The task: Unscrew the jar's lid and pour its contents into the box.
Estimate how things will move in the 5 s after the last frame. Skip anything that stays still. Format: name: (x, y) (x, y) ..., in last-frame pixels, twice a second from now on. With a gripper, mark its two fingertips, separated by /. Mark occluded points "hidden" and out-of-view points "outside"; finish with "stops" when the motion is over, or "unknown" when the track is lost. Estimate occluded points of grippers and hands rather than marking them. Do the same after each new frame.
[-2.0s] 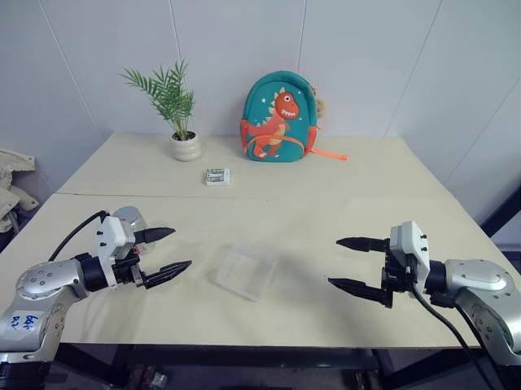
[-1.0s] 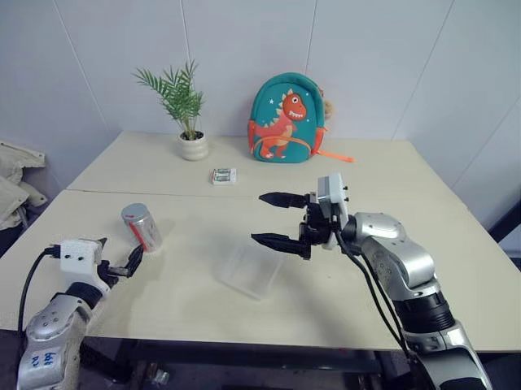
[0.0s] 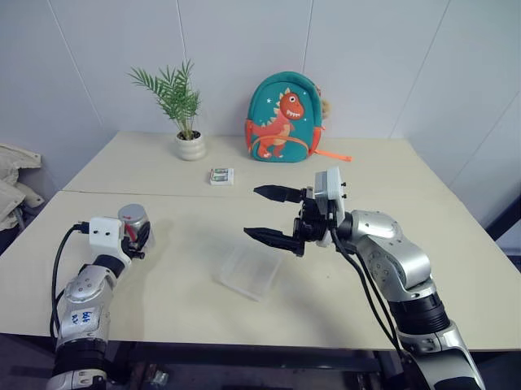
silver jar with red stripe: (137, 229) (171, 231) (213, 233) (231, 232) (238, 240) (245, 250) (242, 248) (240, 245) (243, 241) stops
round grey lid: (132, 214) (166, 214) (210, 213) (229, 212) (237, 219) (245, 229) (242, 226) (240, 221) (242, 218) stops
left gripper: (122, 219)/(149, 222) (160, 220)/(182, 227) (208, 220)/(224, 233) (229, 219)/(243, 235) (237, 225)/(251, 243) (245, 234)/(259, 255) (243, 232)/(256, 253) (241, 228)/(254, 248) (243, 226)/(256, 245) stops
right gripper: (253, 190)/(243, 229) (243, 190)/(228, 225) (230, 190)/(209, 219) (224, 192)/(202, 216) (223, 205)/(214, 226) (225, 213)/(226, 241) (227, 203)/(228, 236) (222, 197)/(223, 235) (223, 202)/(219, 236) (233, 198)/(230, 231) (263, 197)/(260, 224)

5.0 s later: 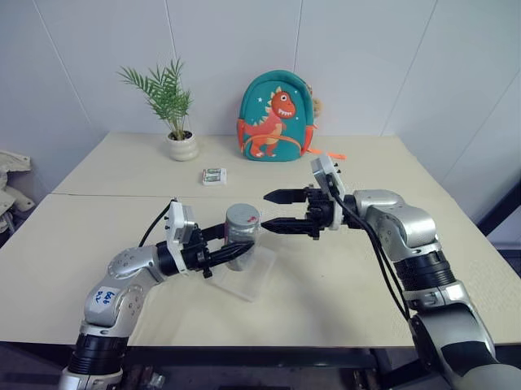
right gripper: (263, 197)/(260, 224) (244, 194)/(247, 226) (231, 191)/(228, 222) (242, 190)/(237, 217) (267, 178)/(261, 201) (254, 170)/(251, 193) (229, 194)/(223, 224) (241, 191)/(235, 219) (257, 187)/(253, 210) (259, 186)/(256, 208) (237, 194)/(234, 219)

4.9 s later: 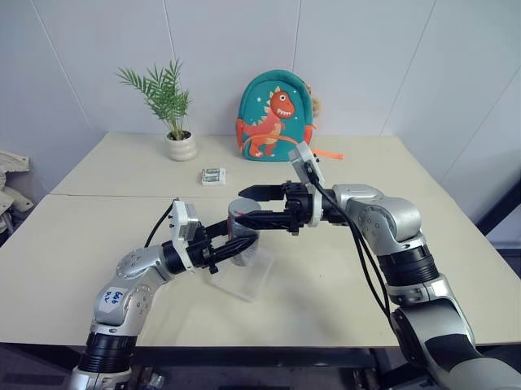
silver jar with red stripe: (243, 234) (243, 234) (243, 233) (239, 231) (236, 222) (230, 217) (207, 205) (217, 218) (219, 214) (215, 204) (198, 208)
round grey lid: (244, 210) (244, 210) (255, 166) (327, 185) (361, 221) (366, 235) (366, 236) (366, 236) (366, 236) (366, 236) hidden
left gripper: (243, 221)/(258, 236) (243, 221)/(258, 236) (243, 220)/(257, 235) (239, 218)/(254, 232) (234, 208)/(251, 222) (227, 204)/(244, 218) (203, 191)/(221, 205) (219, 204)/(233, 222) (221, 208)/(233, 213) (217, 207)/(229, 195) (197, 209)/(214, 204)
right gripper: (238, 193)/(234, 219) (234, 198)/(232, 219) (248, 158)/(245, 172) (325, 177)/(313, 186) (364, 213)/(347, 219) (368, 207)/(347, 220) (337, 217)/(327, 253) (327, 224)/(319, 264) (326, 226)/(318, 263) (326, 227)/(317, 262) (320, 223)/(309, 256)

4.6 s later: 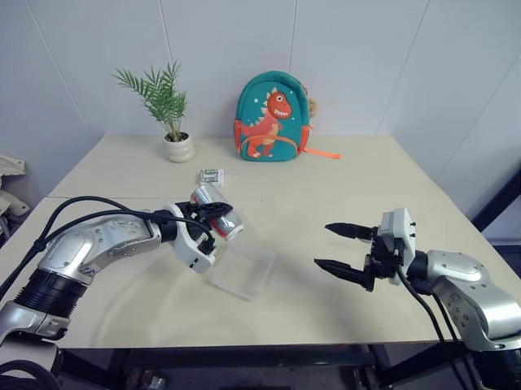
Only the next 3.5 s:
silver jar with red stripe: (217, 212) (193, 207) (169, 202) (143, 207) (138, 223) (130, 235) stops
left gripper: (221, 217)/(234, 208) (191, 208)/(209, 203) (162, 198)/(184, 199) (129, 199)/(155, 201) (124, 213)/(150, 215) (114, 230)/(149, 232) (105, 244)/(143, 250) (96, 258)/(135, 271)
right gripper: (324, 226)/(313, 260) (319, 222)/(307, 254) (313, 218)/(302, 249) (307, 212)/(296, 243) (300, 206)/(287, 236) (294, 203)/(282, 233) (294, 208)/(285, 242) (297, 219)/(293, 255)

